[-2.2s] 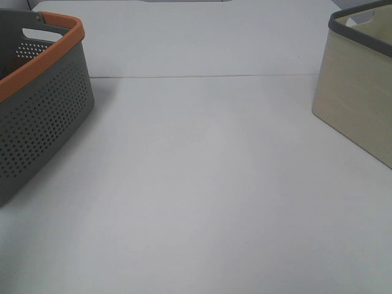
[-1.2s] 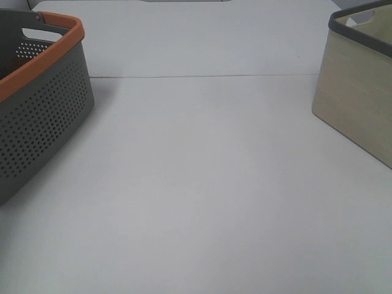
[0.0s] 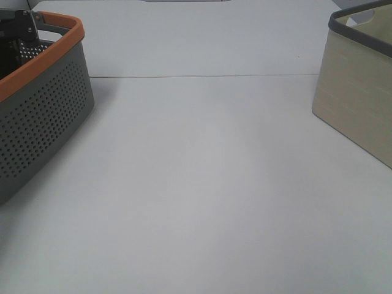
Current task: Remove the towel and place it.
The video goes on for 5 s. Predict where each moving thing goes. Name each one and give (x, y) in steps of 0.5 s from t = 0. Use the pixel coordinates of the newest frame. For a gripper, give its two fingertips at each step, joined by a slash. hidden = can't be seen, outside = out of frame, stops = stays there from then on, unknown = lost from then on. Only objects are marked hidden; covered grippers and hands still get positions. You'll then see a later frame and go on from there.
dark navy towel: hidden hidden (5, 72) (6, 66) (9, 53) (22, 31) (123, 34) (211, 47) (221, 55) (221, 56) (215, 54)
right gripper: outside outside outside outside outside outside outside (362, 112)/(362, 117) (311, 88)/(311, 93) (274, 86)/(274, 91) (211, 90)/(212, 95)

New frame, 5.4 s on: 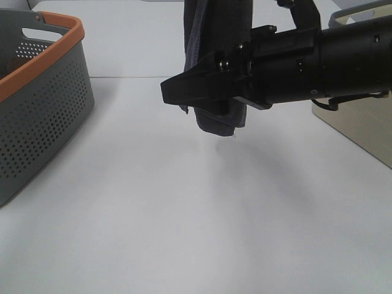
dark navy towel: (218, 54) (229, 50) (231, 50) (228, 51) (225, 52) (224, 65) (224, 81) (221, 75) (217, 48) (221, 58) (225, 83)
right gripper: (162, 90)/(162, 95) (181, 74)/(201, 89) (194, 65)/(215, 82) (204, 61)/(216, 74) (214, 56)/(218, 67) (254, 58)/(256, 67) (305, 63)/(308, 70) (307, 13)/(312, 19) outside outside outside

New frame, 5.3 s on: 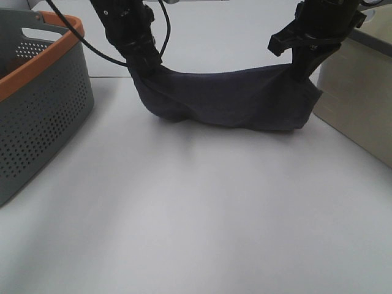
dark navy towel: (228, 100) (223, 127) (209, 148) (195, 172) stops
left gripper: (144, 75)/(149, 75) (132, 133)/(138, 133) (118, 177)/(124, 179) (101, 190)/(108, 193) (101, 157)/(126, 169) (82, 99)/(121, 115) (53, 36)/(99, 48) outside outside outside outside
right gripper: (296, 80)/(301, 80) (302, 138)/(307, 139) (301, 189)/(307, 189) (309, 209)/(324, 204) (300, 186)/(331, 181) (315, 117)/(356, 116) (345, 28)/(391, 32) outside outside outside outside

